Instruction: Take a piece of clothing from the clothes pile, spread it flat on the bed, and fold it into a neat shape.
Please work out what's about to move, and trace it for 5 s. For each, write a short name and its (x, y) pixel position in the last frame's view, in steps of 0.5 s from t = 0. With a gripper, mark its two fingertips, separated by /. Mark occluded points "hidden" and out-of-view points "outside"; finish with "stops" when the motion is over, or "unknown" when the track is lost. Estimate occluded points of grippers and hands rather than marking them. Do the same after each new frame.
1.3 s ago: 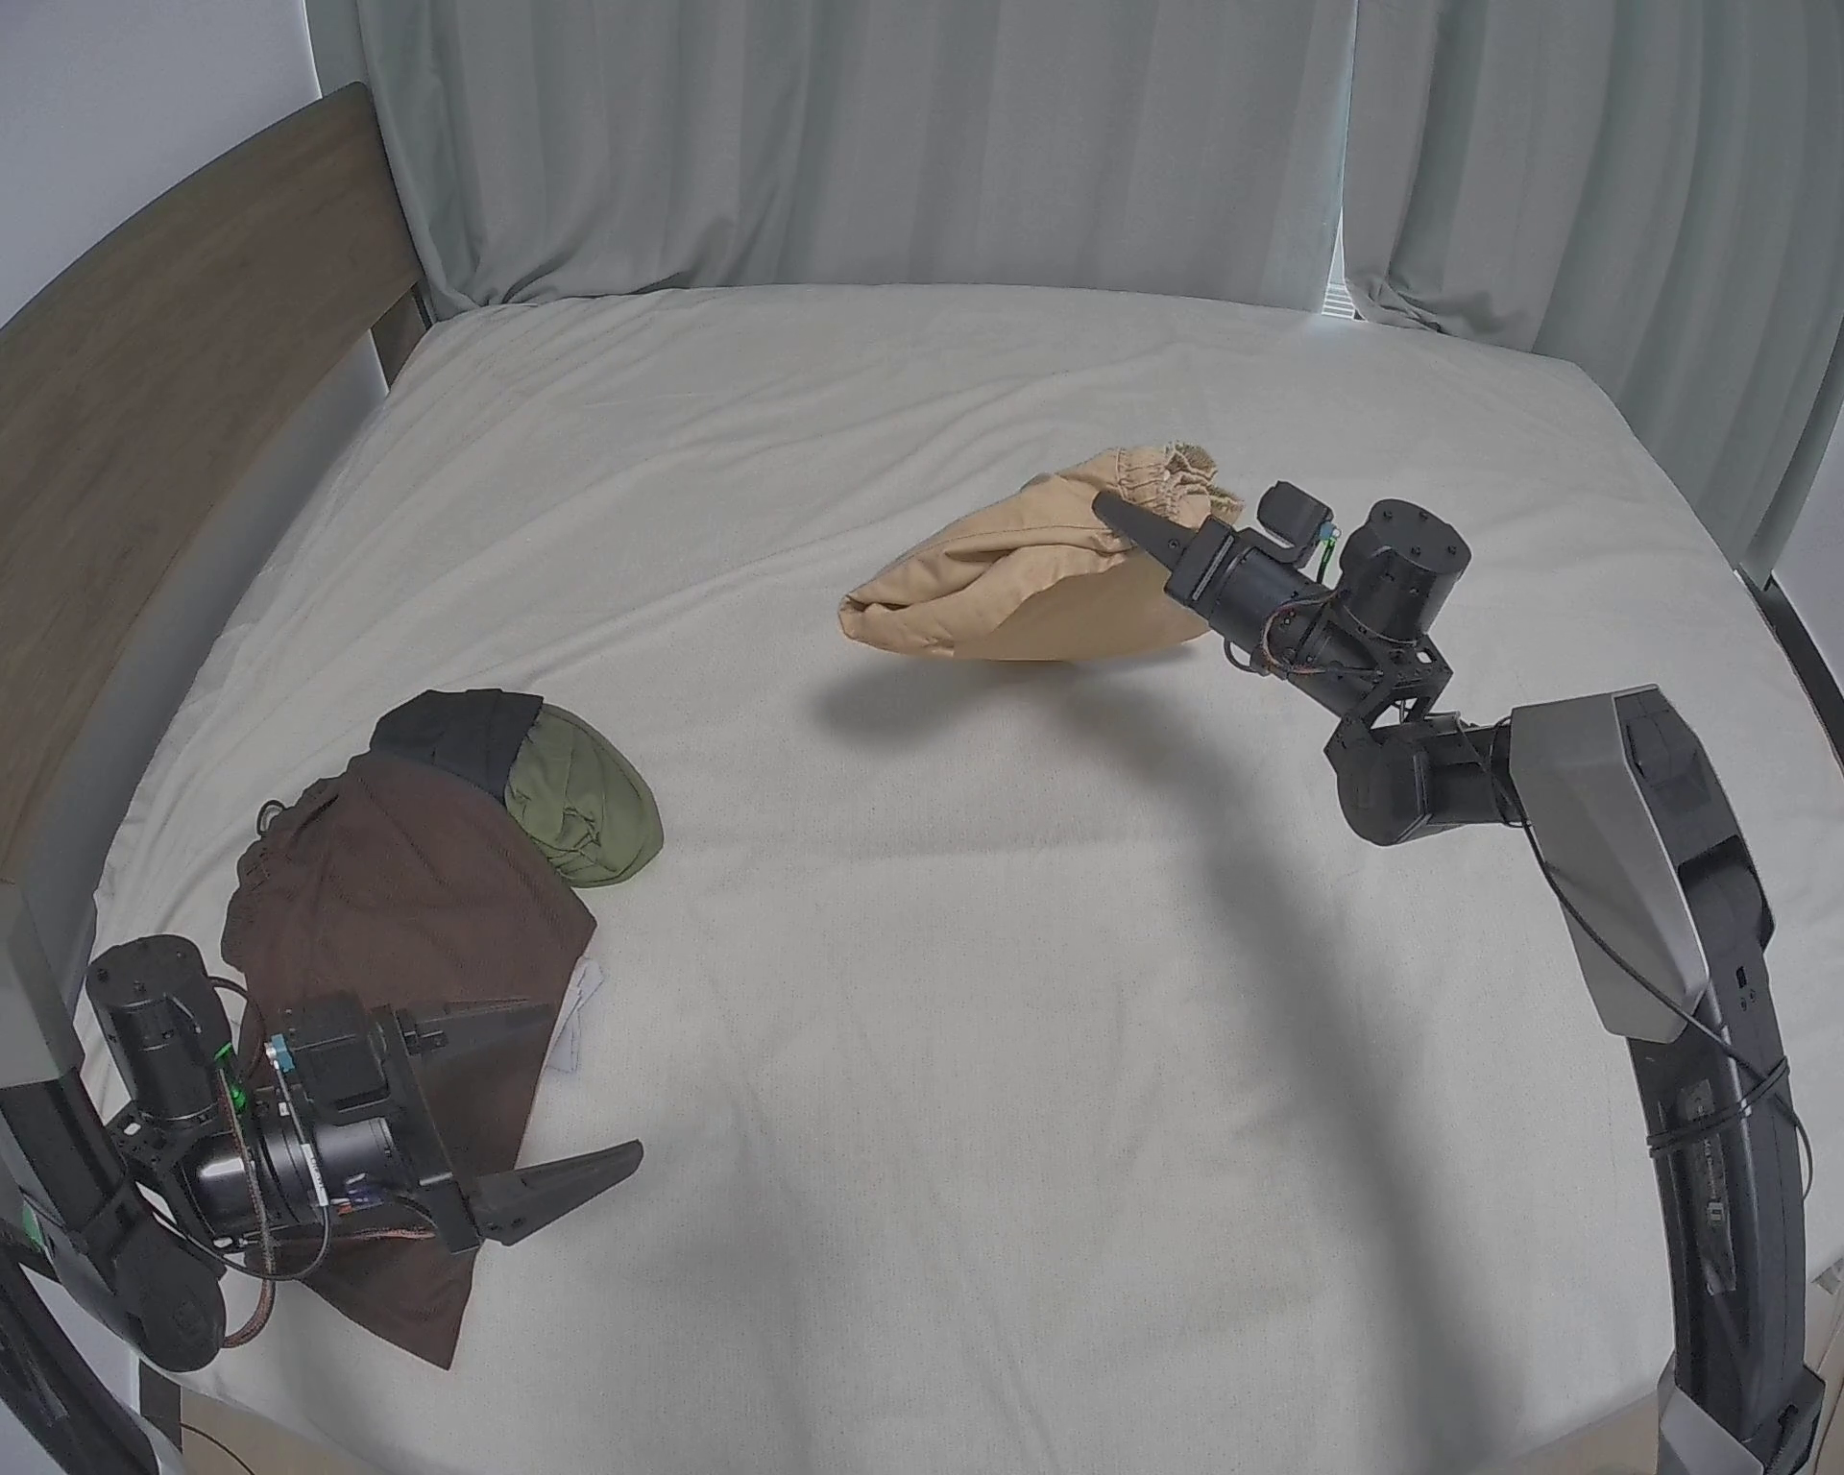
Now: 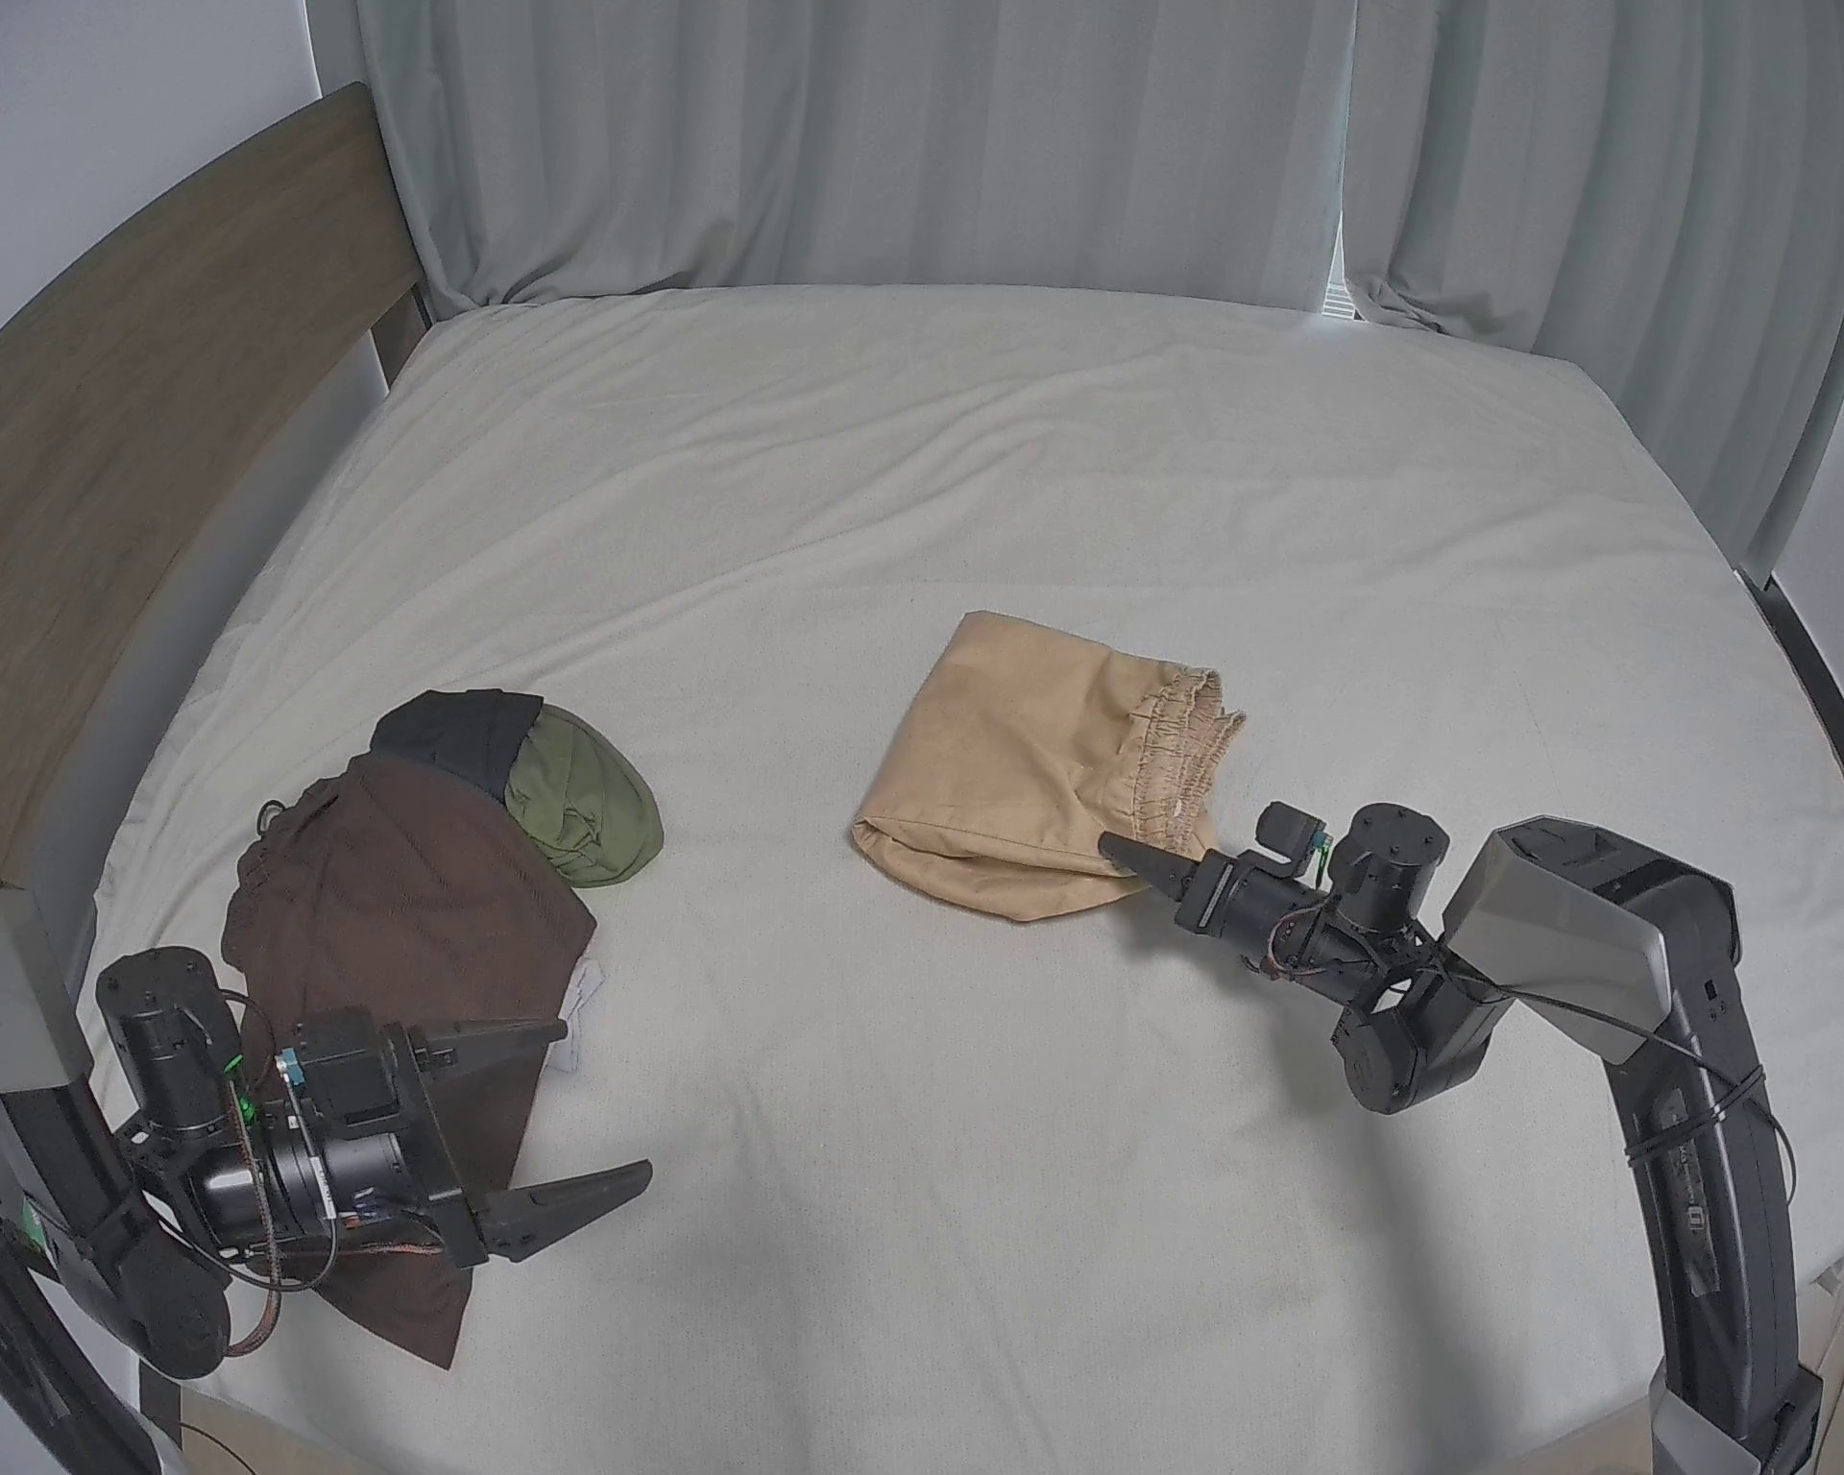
robot's left gripper: (562, 1027)/(642, 1166) (563, 1023)/(643, 1163) (560, 1019)/(640, 1159) (559, 1021)/(639, 1161) (565, 1030)/(644, 1170) (568, 1034)/(647, 1176) (623, 1057)/(697, 1229) (746, 1152)/(803, 1397) (646, 1107)/(747, 1379) (436, 1060)/(553, 1327) (204, 1173)/(316, 1416)
robot's right gripper: (1110, 833)/(1134, 839) (1102, 958)/(1164, 963) (1012, 922)/(1074, 914) (1060, 662)/(1103, 685) (1132, 741)/(1175, 762) (1132, 770)/(1180, 786) (1227, 771)/(1294, 750) (1489, 852)/(1568, 773) (1685, 992)/(1753, 869) (1755, 1273)/(1832, 1097) (1704, 1319)/(1804, 1163)

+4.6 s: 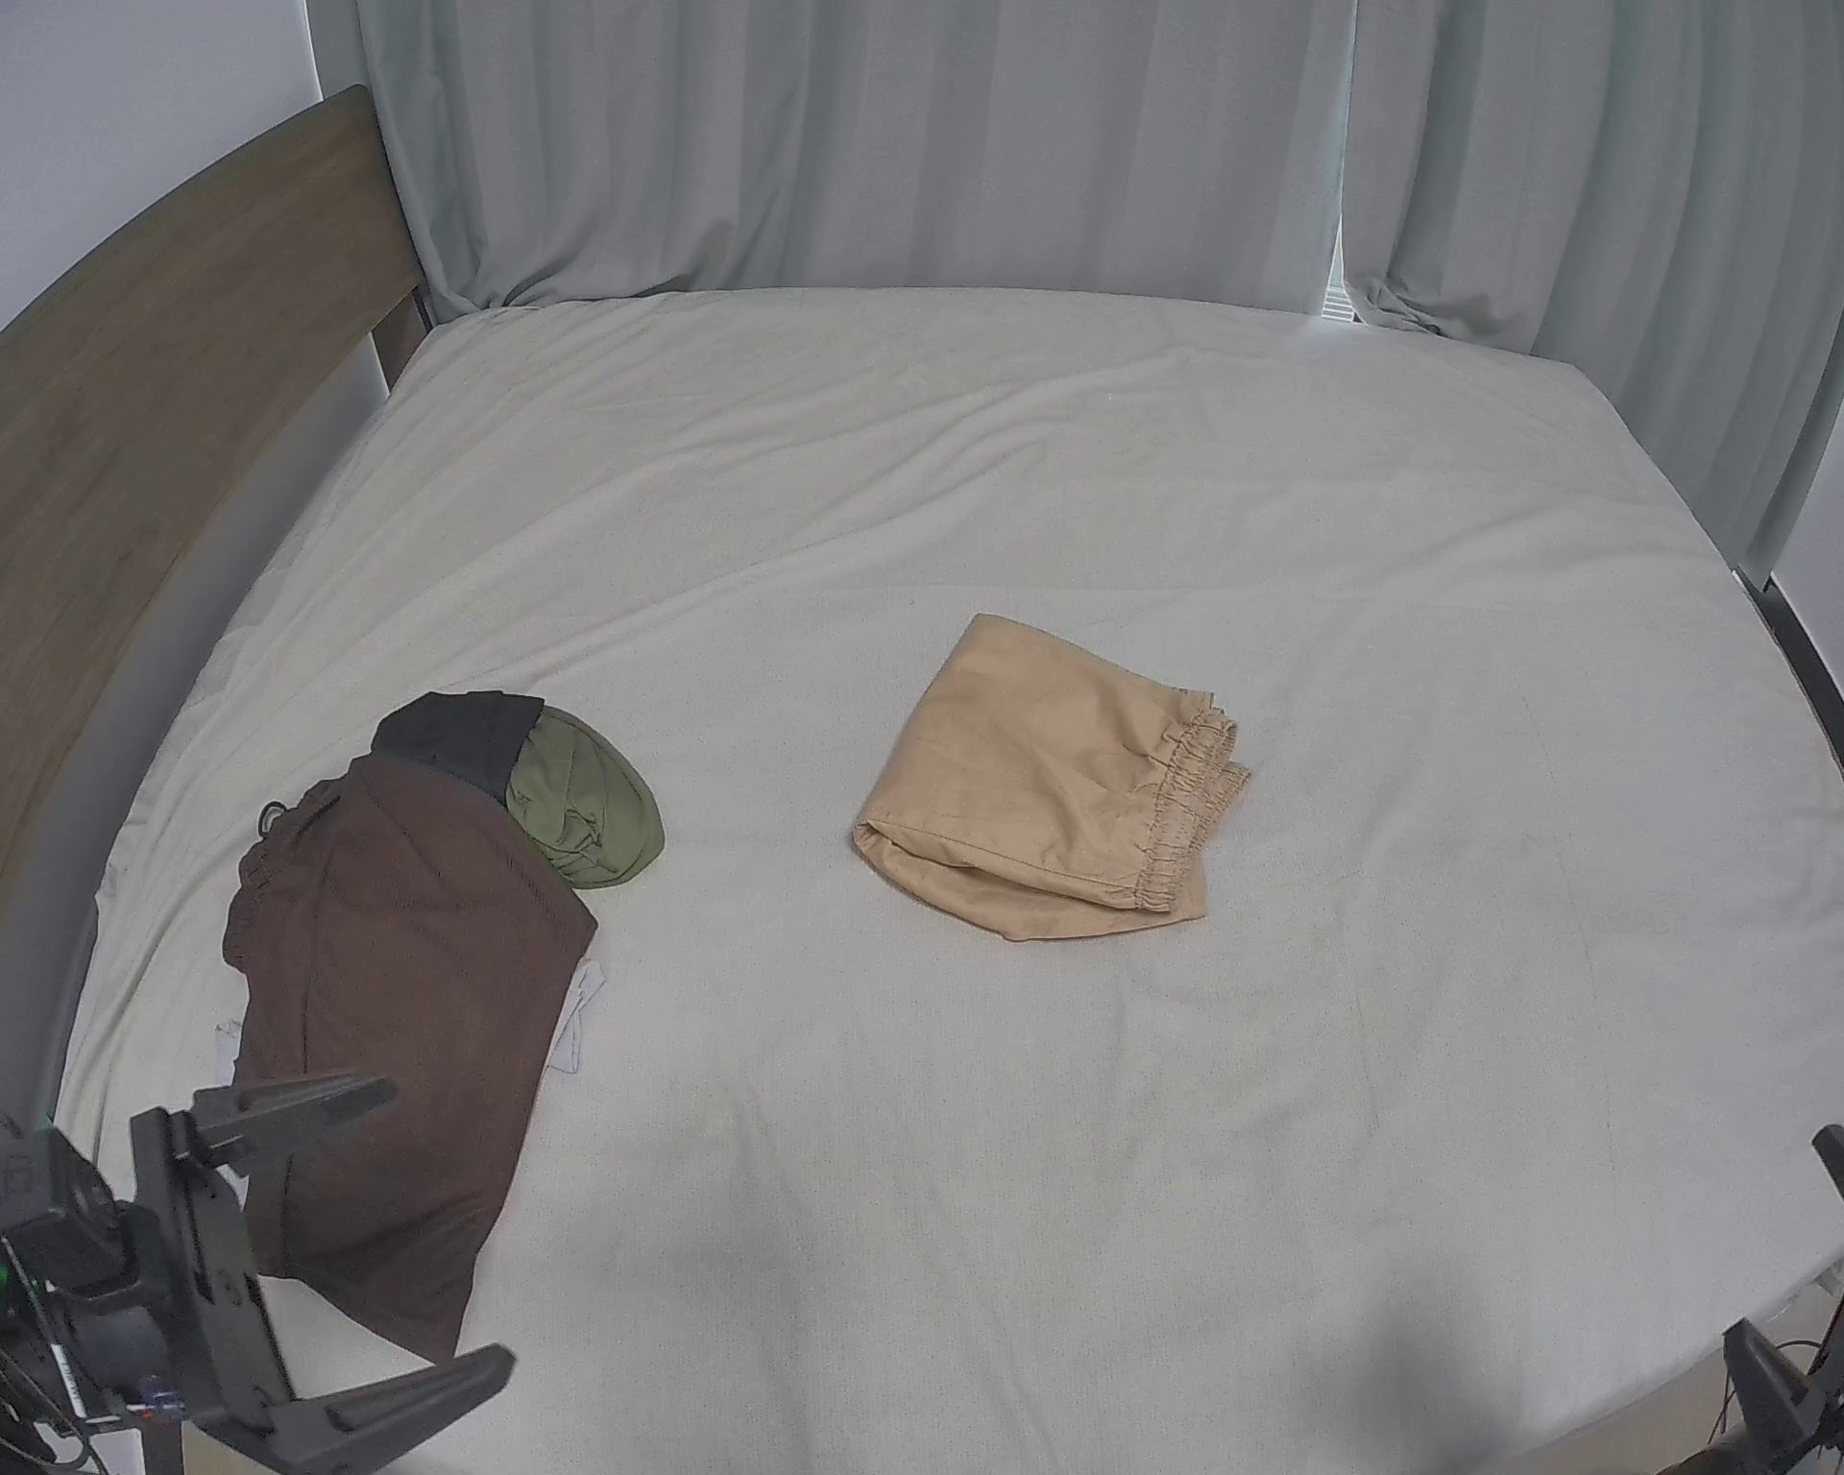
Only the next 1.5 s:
robot's left gripper: (389, 1080)/(501, 1346) (186, 1201)/(302, 1430) (87, 1217)/(221, 1317) (58, 1225)/(184, 1285)
robot's right gripper: (1746, 1303)/(1827, 1122) (1727, 1263)/(1828, 1145) (1745, 1224)/(1840, 1159) (1739, 1231)/(1835, 1163)

